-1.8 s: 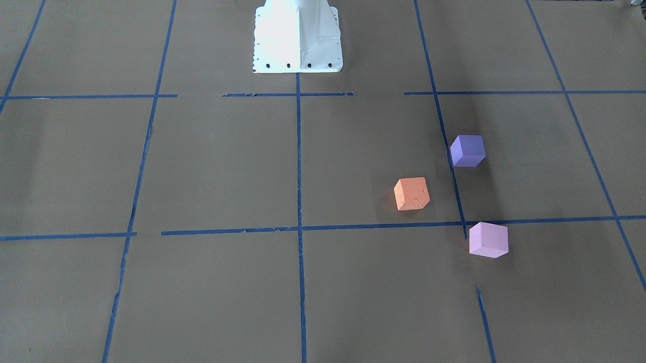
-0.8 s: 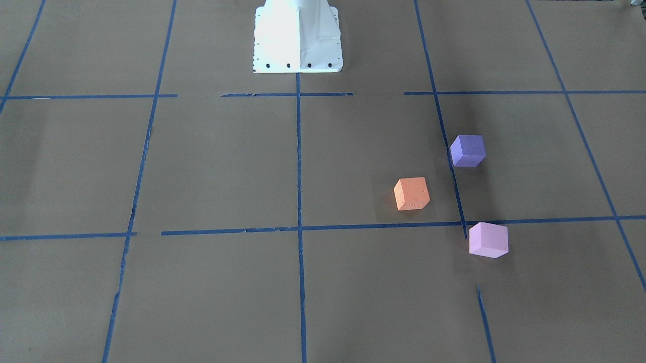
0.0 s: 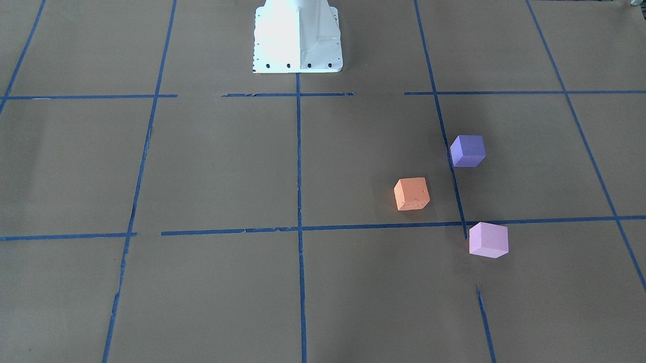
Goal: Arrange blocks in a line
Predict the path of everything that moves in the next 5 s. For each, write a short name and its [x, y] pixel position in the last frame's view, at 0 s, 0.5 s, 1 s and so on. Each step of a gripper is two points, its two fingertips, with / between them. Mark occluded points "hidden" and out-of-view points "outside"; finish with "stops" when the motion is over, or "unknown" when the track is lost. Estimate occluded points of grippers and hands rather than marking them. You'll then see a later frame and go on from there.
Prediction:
robot's left gripper: outside [587, 145]/[544, 143] [491, 153]/[452, 151] [450, 168]/[413, 166] [434, 185]/[397, 185] [437, 195]/[400, 196] [437, 196]/[401, 196] [434, 194]/[398, 194] [429, 190]/[394, 190] [426, 191]/[392, 191] [423, 192]/[395, 192]

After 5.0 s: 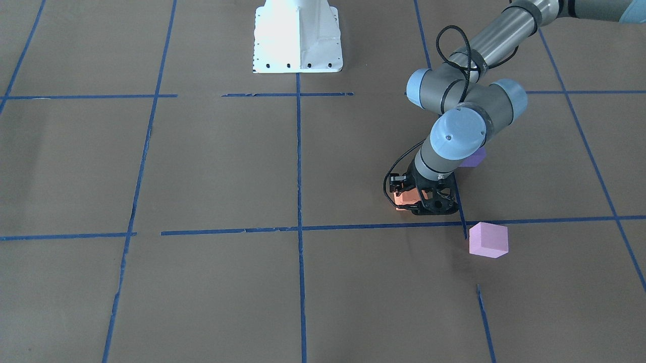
orange block: [412, 194] [429, 183] [466, 171] [535, 158] [561, 163] [537, 176] [509, 183] [493, 187] [492, 191] [492, 195] [489, 195]
robot's left gripper: [422, 192]/[395, 193] [433, 194]/[412, 195] [471, 161]/[446, 161] [551, 154]/[522, 153] [583, 154]/[556, 153] [554, 171]/[529, 171] [518, 183]/[496, 181] [501, 185]/[480, 183] [502, 191]/[481, 189] [501, 194]/[481, 192] [495, 194]/[475, 192]

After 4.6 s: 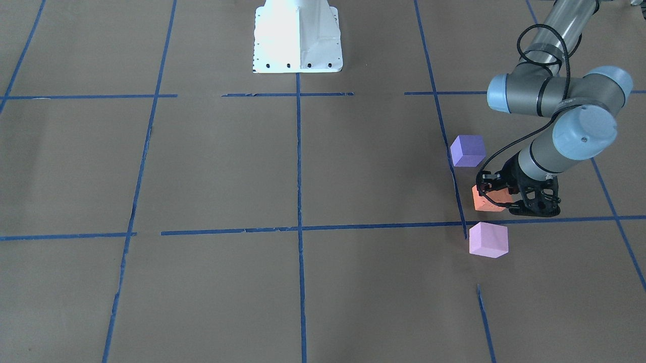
robot's left gripper: [500, 195]/[480, 193] [494, 194]/[474, 192] [492, 193]/[472, 191] [490, 192]/[470, 190] [497, 191]/[465, 188] [501, 192]/[466, 189] [537, 195]/[498, 192] [640, 175]/[592, 170] outside outside outside

